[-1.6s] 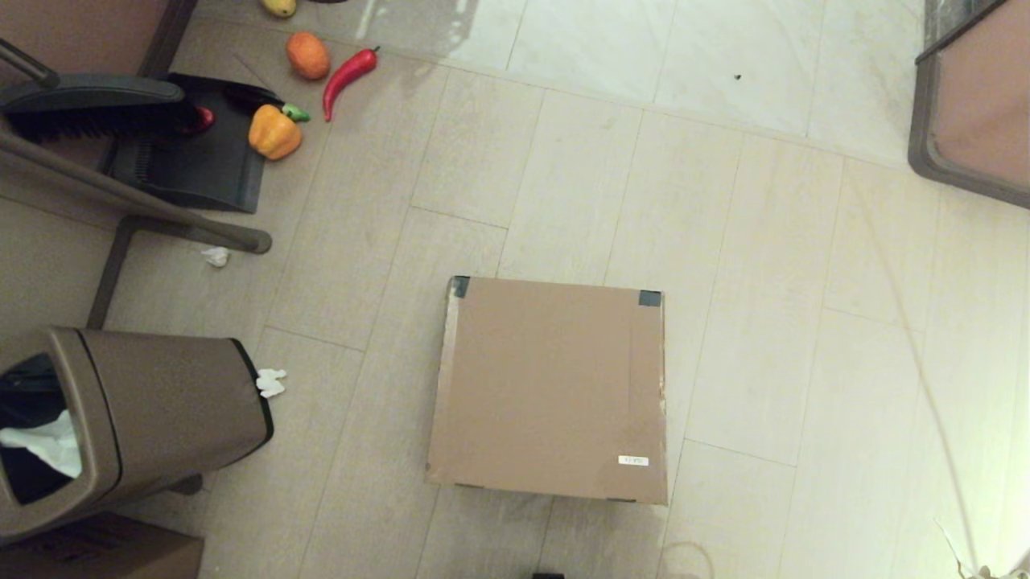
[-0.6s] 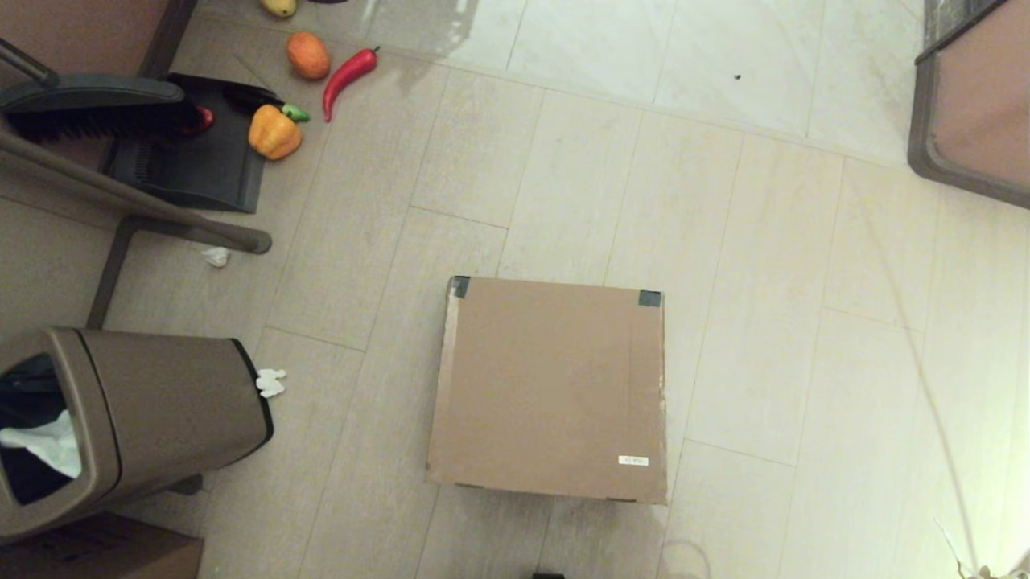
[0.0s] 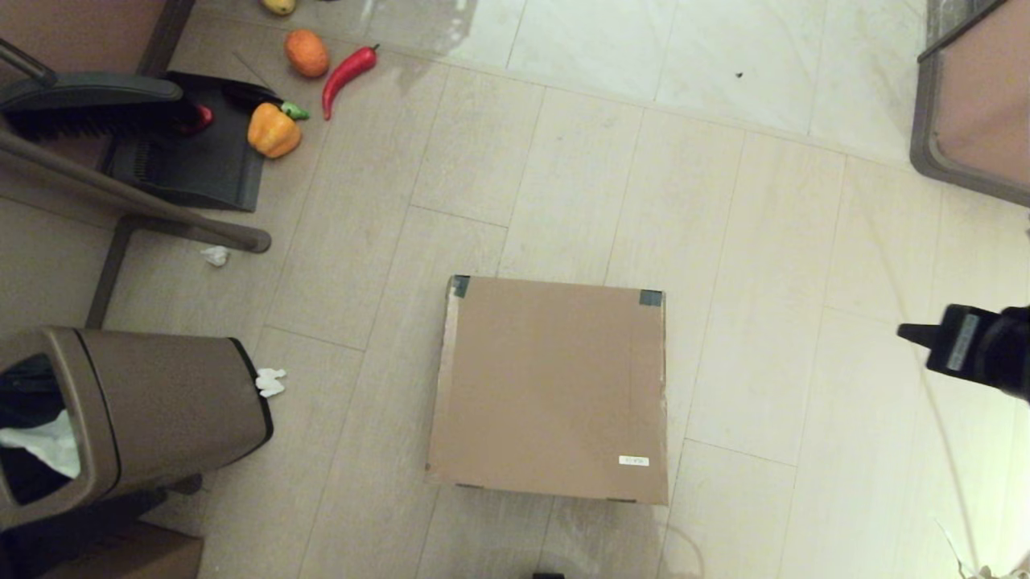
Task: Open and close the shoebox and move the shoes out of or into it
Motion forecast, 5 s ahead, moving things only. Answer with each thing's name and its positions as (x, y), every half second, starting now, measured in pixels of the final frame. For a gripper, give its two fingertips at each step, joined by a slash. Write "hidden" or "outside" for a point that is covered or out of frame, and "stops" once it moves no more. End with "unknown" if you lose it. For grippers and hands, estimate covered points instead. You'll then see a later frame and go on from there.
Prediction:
robot's left gripper: (155, 487)/(158, 486) (305, 413)/(306, 412) (374, 371)/(376, 370) (406, 377)/(407, 377) (430, 383)/(432, 382) (431, 384)/(432, 383) (430, 387)/(432, 387) (425, 383)/(427, 382) (424, 370)/(426, 369) (428, 355)/(430, 354) (421, 347)/(423, 346)
robot's right gripper: (900, 321)/(903, 322) (755, 380)/(757, 381) (693, 402)/(695, 403) (669, 402)/(671, 402) (662, 409)/(664, 409) (656, 411)/(658, 412) (649, 409)/(651, 410) stops

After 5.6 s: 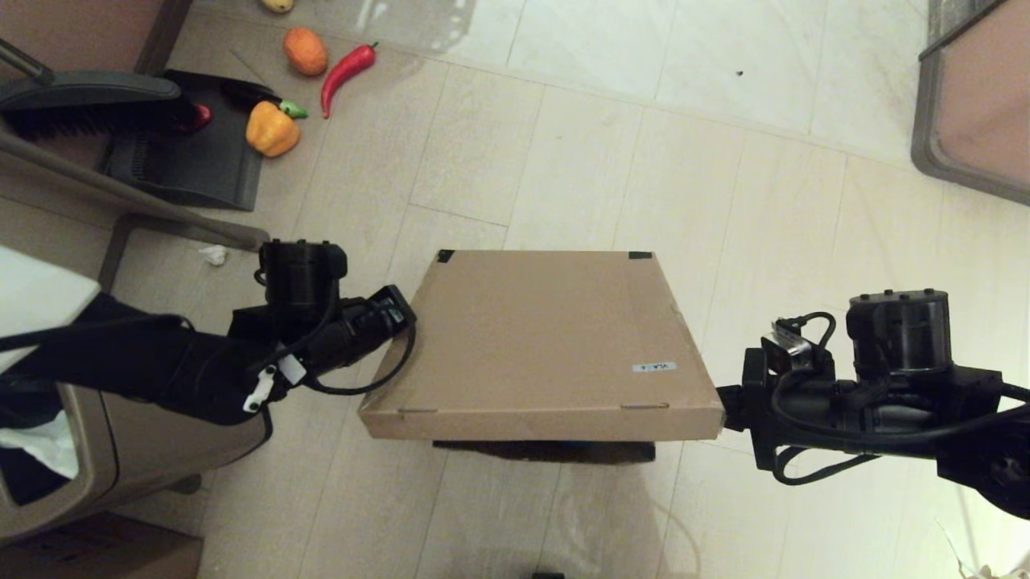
brown cardboard shoebox: (544, 357) (547, 348) (544, 320) (540, 266) (539, 270) stops
robot's left gripper: (401, 321)/(403, 320) (371, 263)/(373, 262) (321, 252)/(323, 251) (312, 256)/(313, 255) (307, 248)/(309, 247) (296, 242)/(298, 241) (274, 261)/(276, 260) (262, 262)/(264, 261) (257, 261)/(260, 259) (259, 270)/(261, 269) (260, 274)/(262, 273)
robot's right gripper: (668, 397)/(669, 399) (672, 392)/(672, 394) (671, 293)/(671, 296) (702, 171)/(702, 174) (631, 296)/(633, 297) (596, 386)/(598, 386) (574, 387)/(576, 387) (550, 379)/(578, 374) (533, 358)/(580, 354) (532, 338)/(585, 333) (530, 333)/(585, 329)

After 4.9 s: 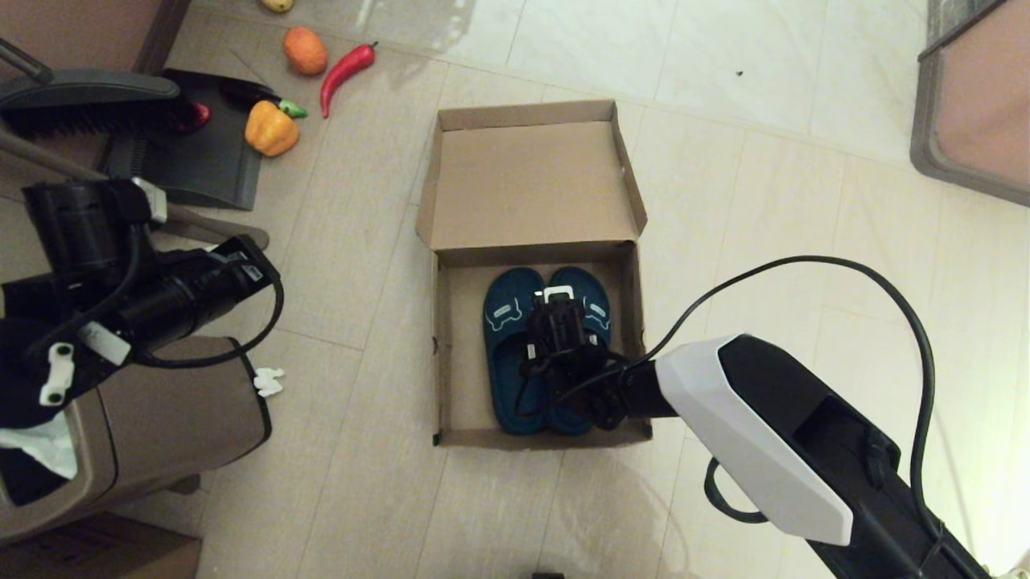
blue slipper: (517, 351) (519, 348) (520, 347) (524, 329) (543, 276) (587, 229) (705, 224) (740, 276) (713, 321) (706, 321) (704, 320)
blue slipper: (578, 351) (581, 347) (584, 346) (595, 326) (619, 277) (666, 235) (783, 239) (814, 294) (782, 343) (763, 341) (759, 339)
robot's left gripper: (260, 274)/(262, 273) (260, 273)/(262, 272) (265, 276)/(267, 275) (272, 280)/(274, 279) (267, 292)/(269, 290) (298, 294)/(300, 293) (319, 302)/(322, 301) (320, 300)/(322, 299) (315, 303)/(317, 302) (308, 306)/(310, 305) (307, 307)/(309, 306)
robot's right gripper: (531, 334)/(586, 330) (545, 330)/(575, 327) (555, 317)/(566, 316) (540, 311)/(550, 310) (542, 263)/(553, 263) (626, 197)/(638, 199) (770, 193)/(782, 195) (778, 262)/(788, 265) (750, 314)/(763, 317) (727, 329)/(772, 338) (719, 331)/(775, 343)

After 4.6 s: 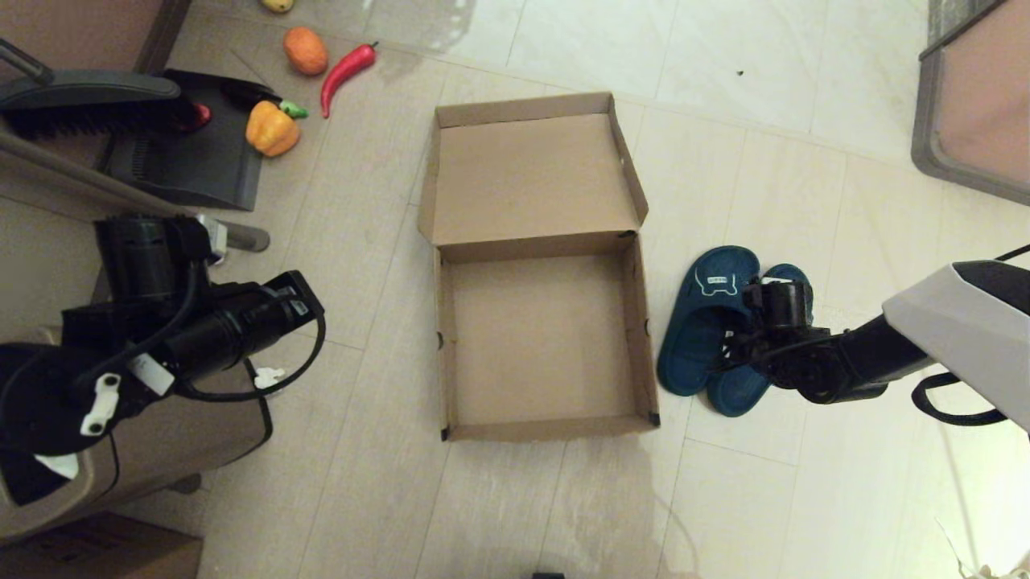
blue slipper: (705, 320) (703, 320) (702, 320) (701, 318) (701, 317) (703, 307) (690, 275) (619, 287) (542, 319) (516, 320) (515, 318)
blue slipper: (760, 339) (759, 339) (758, 338) (761, 335) (765, 331) (773, 320) (768, 289) (701, 294) (619, 319) (588, 318) (583, 317)
robot's left gripper: (307, 306)/(309, 305) (305, 307)/(307, 306) (303, 315)/(305, 314) (304, 315)/(306, 314) (307, 330)/(309, 329) (307, 335)/(309, 334) (306, 341)/(308, 340) (298, 345)/(300, 344) (283, 345)/(285, 344) (276, 346)/(278, 345) (268, 341)/(270, 340)
robot's right gripper: (726, 333)/(775, 342) (714, 326)/(771, 339) (702, 303)/(758, 319) (724, 306)/(765, 319) (737, 325)/(750, 328) (745, 307)/(749, 308) (760, 267)/(765, 268) (657, 276)/(663, 276) (577, 303)/(582, 303) (550, 320)/(554, 320) (550, 321)/(553, 321)

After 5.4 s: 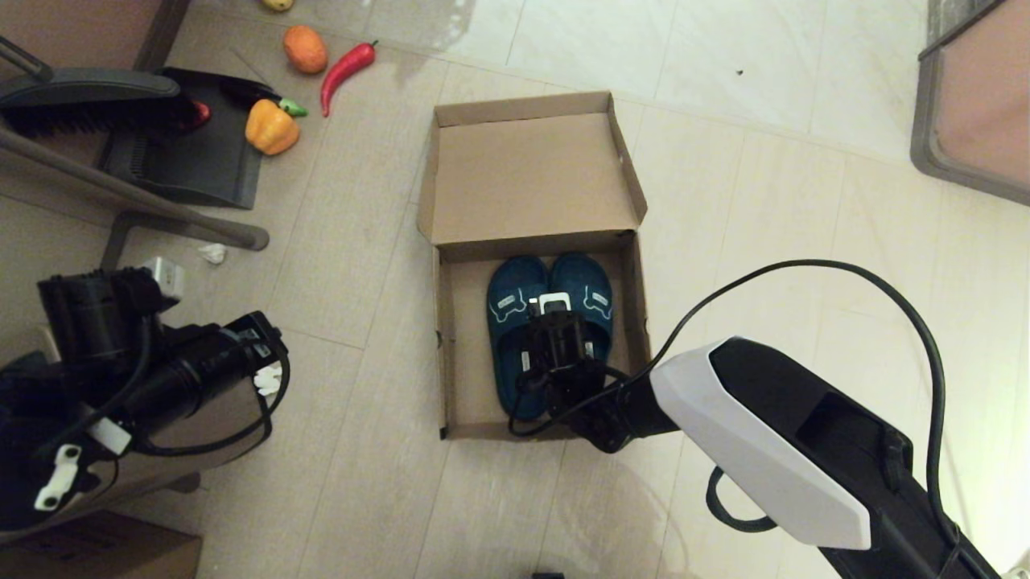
robot's left gripper: (268, 341)/(270, 340) (270, 348)/(272, 346) (298, 309)/(300, 308) (356, 266)/(357, 265) (390, 248)/(391, 247) (435, 257)/(436, 256) (431, 258)/(432, 257) (423, 254)/(424, 254) (438, 278)/(439, 277) (422, 328)/(424, 328) (410, 303)/(412, 302)
robot's right gripper: (540, 335)/(564, 333) (533, 360)/(580, 353) (545, 372)/(606, 367) (626, 310)/(663, 315) (688, 276)/(690, 278) (662, 294)/(663, 295) (656, 311)/(657, 313) (652, 301)/(653, 302) (645, 330)/(647, 332) (661, 374)/(663, 375) (681, 347)/(682, 349)

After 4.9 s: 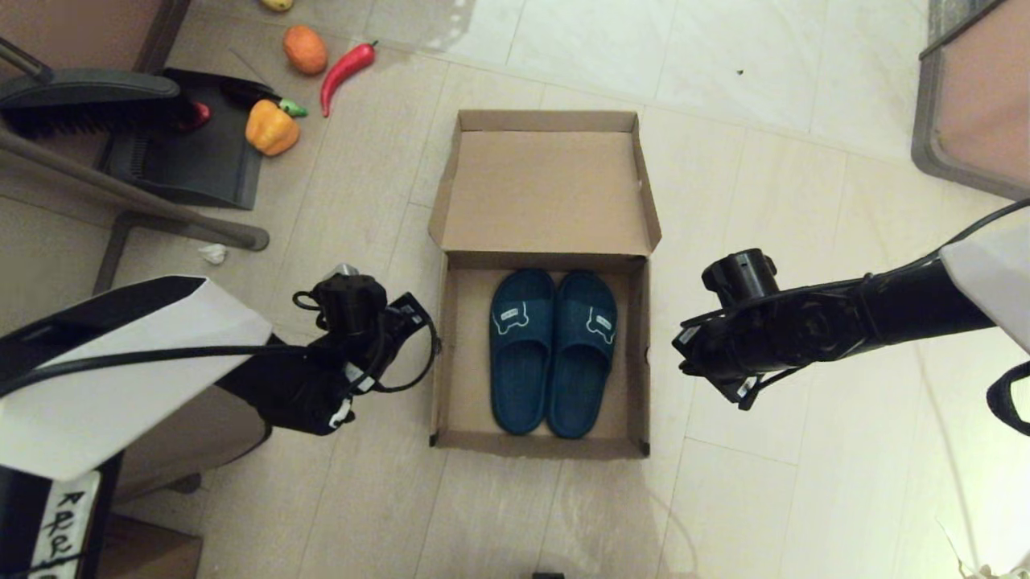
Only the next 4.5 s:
robot's left gripper: (407, 311)/(409, 310) (435, 314)/(437, 313) (439, 329)/(440, 328) (440, 375)/(441, 374) (430, 330)/(432, 330) (447, 283)/(449, 283) (453, 318)/(455, 317) (449, 340)/(451, 340) (458, 286)/(459, 286) (460, 290)/(462, 290)
robot's right gripper: (682, 361)/(683, 363) (662, 318)/(663, 319) (650, 337)/(651, 338) (663, 381)/(665, 382) (676, 343)/(678, 344) (657, 299)/(659, 300) (654, 336)/(656, 337) (664, 356)/(666, 357) (681, 311)/(682, 312) (659, 285)/(660, 286)

